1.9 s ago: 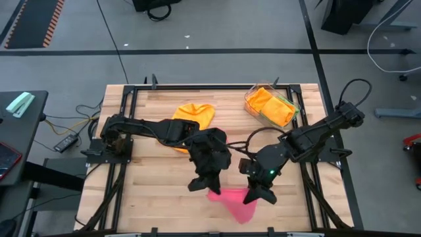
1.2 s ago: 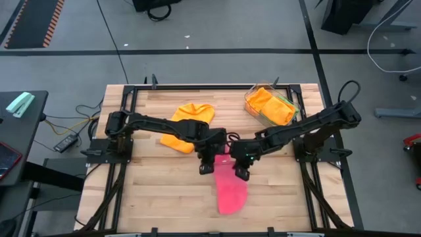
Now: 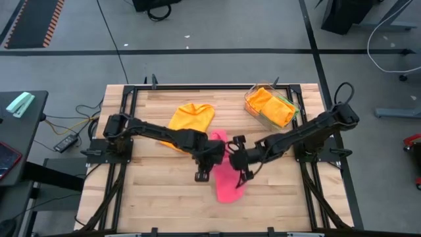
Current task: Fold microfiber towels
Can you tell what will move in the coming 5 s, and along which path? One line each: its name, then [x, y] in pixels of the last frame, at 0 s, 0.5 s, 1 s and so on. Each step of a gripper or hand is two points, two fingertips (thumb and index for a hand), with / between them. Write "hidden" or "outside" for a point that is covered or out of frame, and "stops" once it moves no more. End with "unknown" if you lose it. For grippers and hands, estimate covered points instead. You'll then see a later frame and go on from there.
pink microfiber towel: [228, 176] [230, 188] [232, 190] [236, 190] [238, 190] [239, 191] [239, 191] [239, 186] stops
robot's left gripper: [209, 170]/[209, 170] [216, 193]/[216, 194] [222, 201]/[222, 202] [224, 196]/[223, 203] [224, 183]/[225, 191] [220, 185]/[222, 192] [222, 190]/[222, 190] [220, 189]/[220, 190] [225, 175]/[227, 183] [228, 172]/[233, 180] [232, 181]/[232, 181]
robot's right gripper: [231, 159]/[231, 158] [238, 185]/[238, 184] [243, 191]/[242, 190] [252, 191]/[248, 185] [253, 186]/[250, 176] [241, 179]/[240, 170] [241, 177]/[241, 176] [246, 169]/[246, 168] [245, 170]/[245, 164] [249, 169]/[249, 163] [249, 168]/[249, 162]

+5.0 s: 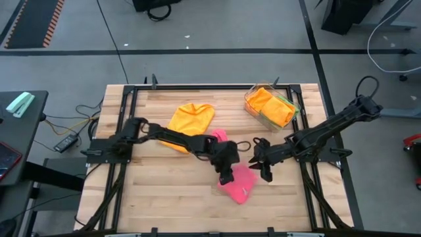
pink microfiber towel: [239, 183] [222, 176] [206, 169] [195, 152] [207, 155] [206, 182] [206, 191] stops
robot's left gripper: [232, 181]/[232, 181] [226, 186]/[226, 186] [199, 170]/[199, 170] [190, 152]/[190, 153] [194, 152]/[193, 153] [198, 194]/[197, 198] [201, 195]/[198, 211] [199, 193]/[196, 204] [189, 197]/[187, 202] [182, 191]/[182, 194] [182, 191]/[182, 194]
robot's right gripper: [249, 168]/[249, 162] [252, 162]/[252, 158] [251, 160]/[251, 156] [250, 160]/[251, 156] [250, 160]/[250, 157] [250, 160]/[250, 156] [243, 171]/[243, 168] [226, 196]/[226, 192] [219, 207]/[221, 201] [213, 204]/[215, 198] [212, 208]/[212, 208]

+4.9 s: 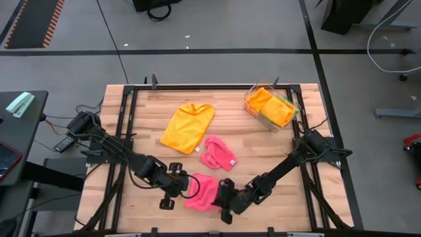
pink microfiber towel: [203, 192] [206, 196] [209, 199] [212, 201] [211, 201] [210, 198] [209, 195] [209, 194] [210, 194] [210, 194] [213, 191]
robot's left gripper: [182, 190]/[181, 194] [189, 193]/[188, 195] [197, 198]/[197, 202] [204, 186]/[204, 194] [204, 194]/[204, 196] [199, 186]/[199, 187] [204, 177]/[204, 179] [205, 176]/[205, 178] stops
robot's right gripper: [212, 204]/[213, 204] [220, 205]/[220, 204] [227, 219]/[226, 216] [229, 217]/[227, 210] [228, 212]/[227, 206] [223, 204]/[222, 198] [219, 195]/[220, 190] [214, 177]/[215, 172] [210, 174]/[210, 170] [210, 176]/[210, 174] [213, 173]/[213, 173]

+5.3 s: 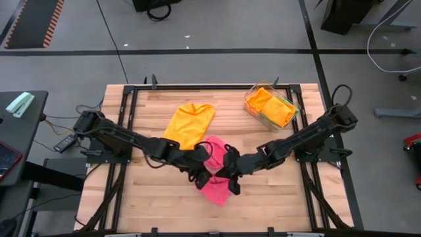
robot's left gripper: [211, 176]/[212, 177] [212, 175]/[213, 176] [211, 177]/[212, 178] [211, 178]/[211, 179] [209, 176]/[211, 180] [207, 176]/[207, 184] [206, 179]/[204, 188] [204, 175]/[203, 183] [205, 173]/[204, 183] stops
robot's right gripper: [215, 174]/[215, 174] [215, 176]/[215, 176] [214, 174]/[214, 174] [212, 175]/[212, 175] [211, 179]/[211, 179] [210, 178]/[210, 178] [210, 177]/[210, 177] [209, 176]/[209, 176] [204, 179]/[204, 179] [204, 179]/[204, 179] [206, 181]/[207, 177]

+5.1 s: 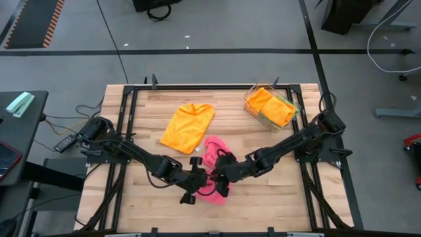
pink microfiber towel: [212, 187] [213, 187] [213, 187] [213, 187] [212, 187] [212, 187] [211, 187] [212, 192] stops
robot's left gripper: [206, 183]/[206, 183] [205, 186]/[205, 187] [205, 186]/[205, 186] [204, 185]/[204, 185] [203, 186]/[203, 187] [202, 187]/[202, 188] [202, 188]/[202, 188] [194, 205]/[194, 206] [192, 216]/[191, 217] [202, 197]/[202, 198] [203, 187]/[203, 188]
robot's right gripper: [209, 179]/[211, 175] [211, 174]/[213, 169] [208, 176]/[209, 171] [225, 192]/[225, 188] [224, 197]/[222, 192] [231, 192]/[227, 186] [228, 188]/[228, 188] [224, 212]/[224, 211] [223, 221]/[223, 221] [228, 203]/[228, 203] [230, 189]/[230, 189]

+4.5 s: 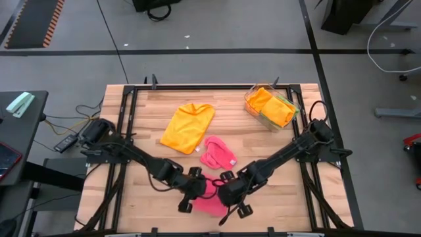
hand on the left: outside outside outside outside outside outside [343, 65]/[341, 70] [295, 66]/[297, 70] [202, 28]/[205, 31] outside outside
robot's left gripper: [202, 197]/[202, 198] [203, 187]/[203, 188] [205, 181]/[205, 182] [203, 175]/[203, 184] [200, 182]/[199, 191] [204, 191]/[202, 201] [201, 191]/[202, 199] [201, 192]/[201, 198] [201, 189]/[201, 194] [207, 149]/[210, 158] [220, 130]/[225, 141]
robot's right gripper: [228, 203]/[228, 203] [230, 189]/[230, 189] [232, 186]/[232, 185] [235, 181]/[233, 176] [225, 182]/[225, 175] [227, 189]/[227, 181] [225, 171]/[226, 162] [229, 173]/[228, 166] [227, 167]/[227, 167] [229, 144]/[229, 144] [230, 137]/[230, 137]

